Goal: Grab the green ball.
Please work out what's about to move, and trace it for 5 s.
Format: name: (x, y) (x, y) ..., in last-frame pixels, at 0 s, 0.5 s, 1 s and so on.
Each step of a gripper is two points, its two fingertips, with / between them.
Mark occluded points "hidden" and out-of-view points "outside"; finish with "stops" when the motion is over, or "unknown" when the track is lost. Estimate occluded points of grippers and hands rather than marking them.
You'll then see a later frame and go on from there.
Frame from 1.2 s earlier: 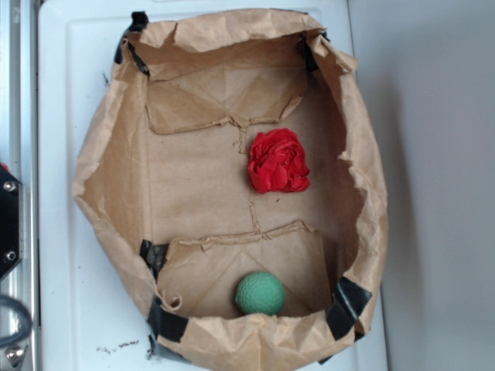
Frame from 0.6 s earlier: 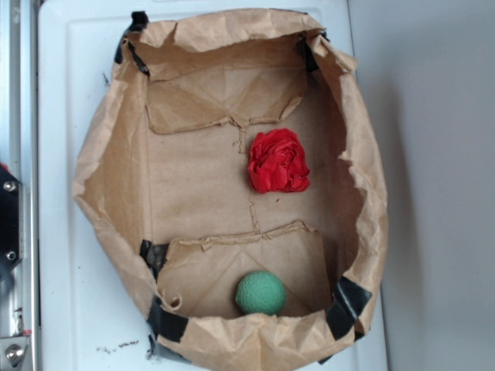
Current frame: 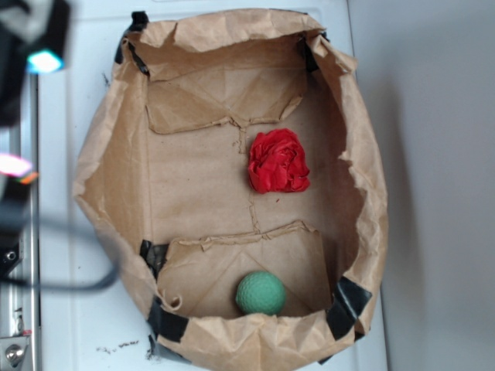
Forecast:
green dimpled ball: (261, 294) (261, 294) (261, 294) (261, 294) (261, 294) (261, 294) (261, 295) (261, 297) hidden (278, 289) hidden
black robot gripper: (19, 165)/(46, 62) (78, 98)/(119, 6) (175, 115)/(227, 48) (244, 152)/(312, 110) (242, 180)/(313, 141) (240, 202)/(314, 165) (231, 237)/(312, 206) (224, 276)/(309, 253) (233, 293)/(307, 276) (250, 292)/(306, 277) (209, 263)/(265, 244)

